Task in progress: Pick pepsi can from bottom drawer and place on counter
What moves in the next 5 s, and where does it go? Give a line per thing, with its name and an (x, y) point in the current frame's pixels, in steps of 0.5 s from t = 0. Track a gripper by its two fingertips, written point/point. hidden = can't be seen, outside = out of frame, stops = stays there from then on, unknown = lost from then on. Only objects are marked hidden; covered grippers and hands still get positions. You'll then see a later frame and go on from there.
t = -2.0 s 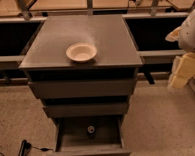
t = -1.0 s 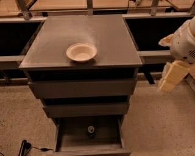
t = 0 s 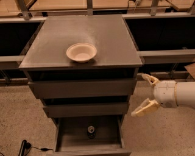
robot gripper with yellow fingers: (142, 76)/(132, 115) (136, 82)/(125, 121) (115, 91)/(104, 131) (115, 91)/(102, 129) (112, 96)/(99, 132) (107, 103)/(94, 137) (107, 105)/(94, 137) (105, 106)/(91, 137) (99, 110)/(86, 139) (99, 116)/(85, 143) (100, 120)/(87, 146)

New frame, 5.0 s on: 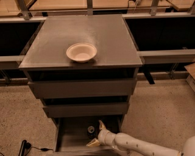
dark blue pepsi can: (91, 132) (91, 132) (91, 132) (91, 132) (91, 132) (91, 132) (91, 132) (93, 132) (98, 129) (102, 129) (102, 129)
robot gripper with yellow fingers: (100, 120)/(87, 146) (99, 120)/(86, 144) (99, 120)/(86, 143) (98, 119)/(85, 142) (98, 119)/(85, 140) (95, 122)/(86, 137) (92, 126)/(87, 134) (94, 125)/(88, 134) (99, 122)/(94, 132) (103, 121)/(98, 131) (104, 121)/(98, 131)

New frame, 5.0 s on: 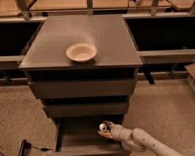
dark blue pepsi can: (102, 129) (101, 134) (99, 142) (108, 136) (108, 136) (113, 123) (120, 107) (122, 95) (124, 90) (117, 72) (113, 51)
robot gripper with yellow fingers: (104, 121)/(98, 131) (101, 125)/(97, 138) (98, 133)/(96, 149) (106, 126)/(104, 142) (106, 126)/(104, 142) (110, 113)/(109, 129) (117, 94)/(115, 110) (118, 82)/(118, 96) (120, 77)/(120, 92) (113, 59)/(111, 73) (110, 37)/(106, 50)

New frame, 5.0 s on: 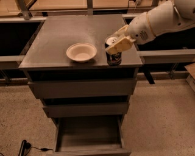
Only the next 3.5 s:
dark blue pepsi can: (113, 51) (116, 44) (122, 42) (124, 44) (123, 44) (121, 47) stops
robot gripper with yellow fingers: (110, 37)/(106, 50) (114, 31)/(109, 42) (121, 30)/(116, 39) (122, 32)/(118, 40) (121, 33)/(117, 40) (123, 31)/(112, 42) (123, 30)/(111, 43) (124, 30)/(112, 45)

